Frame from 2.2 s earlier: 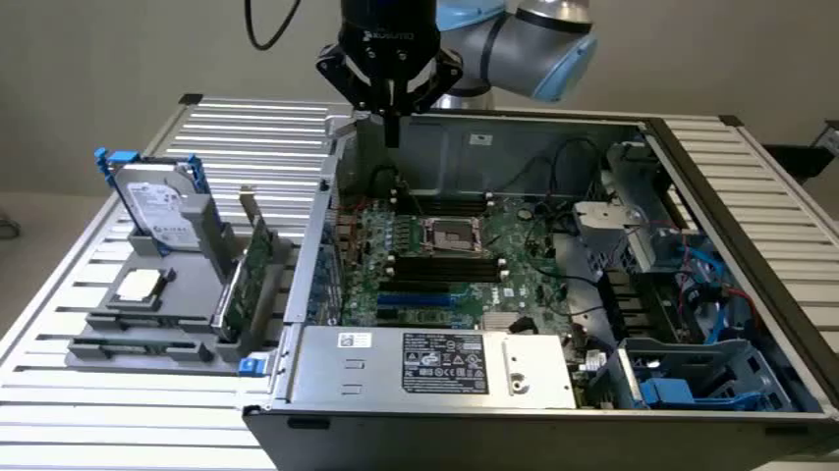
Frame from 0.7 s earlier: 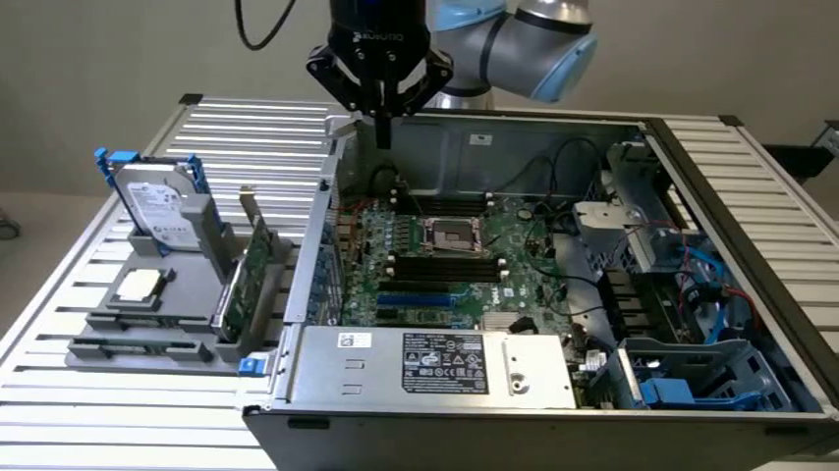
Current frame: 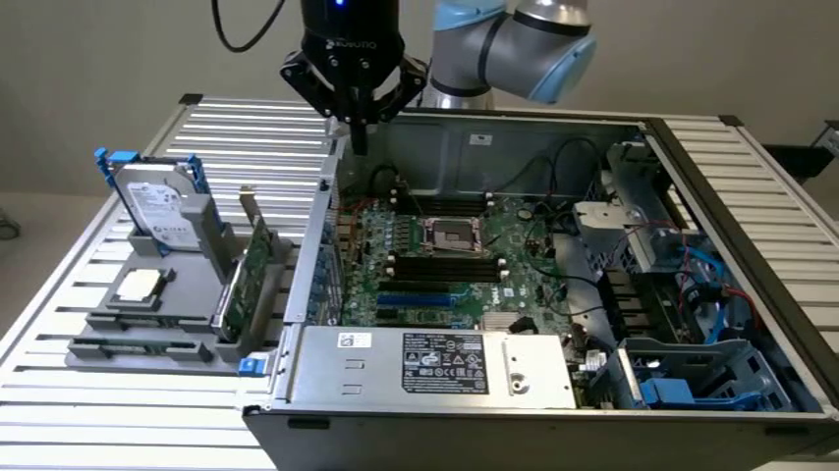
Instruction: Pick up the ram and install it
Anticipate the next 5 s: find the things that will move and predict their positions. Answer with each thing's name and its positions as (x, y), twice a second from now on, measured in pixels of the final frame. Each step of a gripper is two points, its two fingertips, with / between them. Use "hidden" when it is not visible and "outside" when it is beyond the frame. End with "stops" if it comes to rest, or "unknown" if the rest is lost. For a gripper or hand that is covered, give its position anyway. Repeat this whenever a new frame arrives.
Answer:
gripper: (364, 147)/(363, 147) (342, 153)/(341, 153) (320, 157)/(319, 157) (298, 162)/(297, 162) (275, 165)/(274, 165) (265, 168)/(265, 168) (257, 170)/(256, 170) (245, 173)/(245, 173) (234, 175)/(233, 175) (222, 177)/(222, 177) (211, 180)/(211, 180)

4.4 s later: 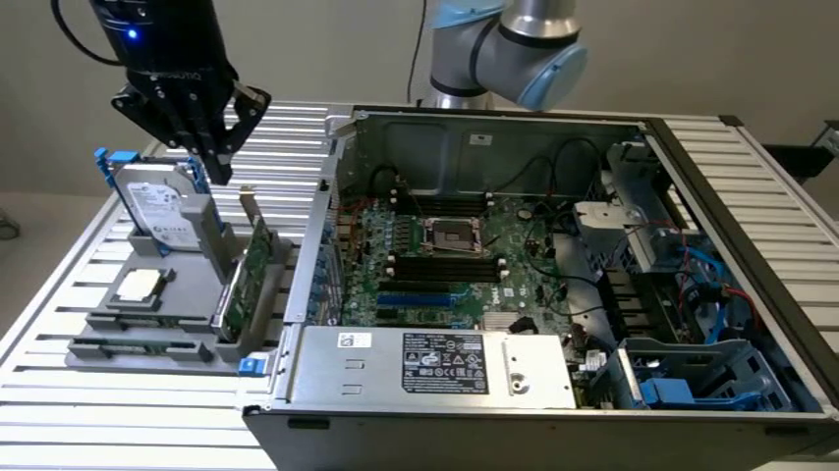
gripper: (225, 177)/(224, 177) (214, 179)/(213, 179) (202, 182)/(202, 182) (190, 185)/(190, 185) (178, 188)/(177, 188) (165, 191)/(164, 191) (154, 194)/(153, 194) (149, 202)/(148, 202) (144, 211)/(144, 211) (141, 220)/(140, 220) (137, 228)/(136, 228)

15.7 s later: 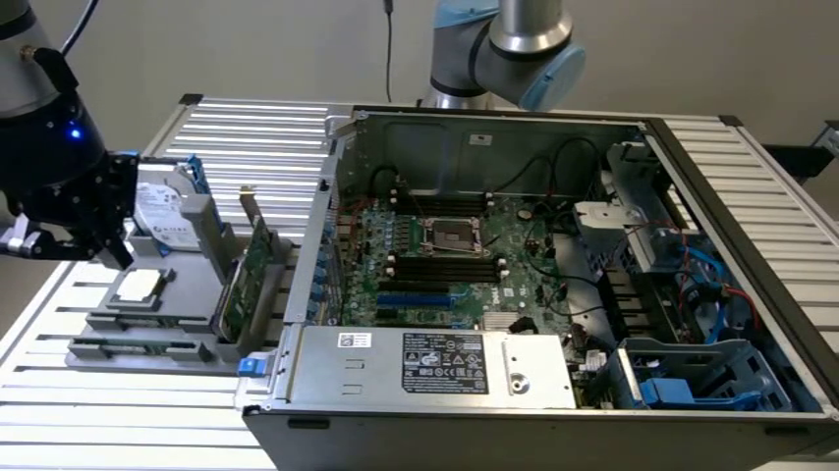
gripper: (119, 264)/(119, 264) (119, 265)/(119, 265) (119, 266)/(119, 266) (122, 260)/(115, 273) (120, 263)/(108, 285) (120, 273)/(108, 295) (122, 281)/(110, 304) (125, 289)/(113, 312) (127, 297)/(115, 320) (129, 304)/(117, 326) (129, 309)/(118, 332)

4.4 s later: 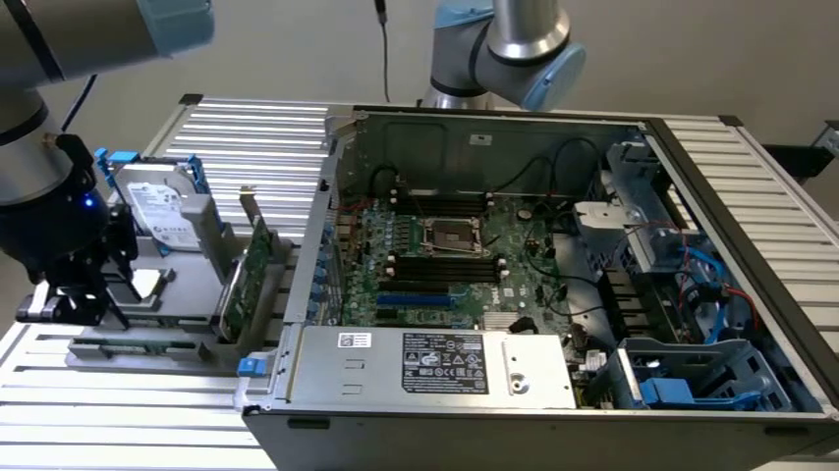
gripper: (128, 303)/(117, 325) (129, 308)/(118, 331) (129, 313)/(118, 335) (129, 318)/(119, 340) (132, 322)/(122, 344) (136, 326)/(126, 349) (139, 331)/(130, 353) (143, 334)/(135, 356) stops

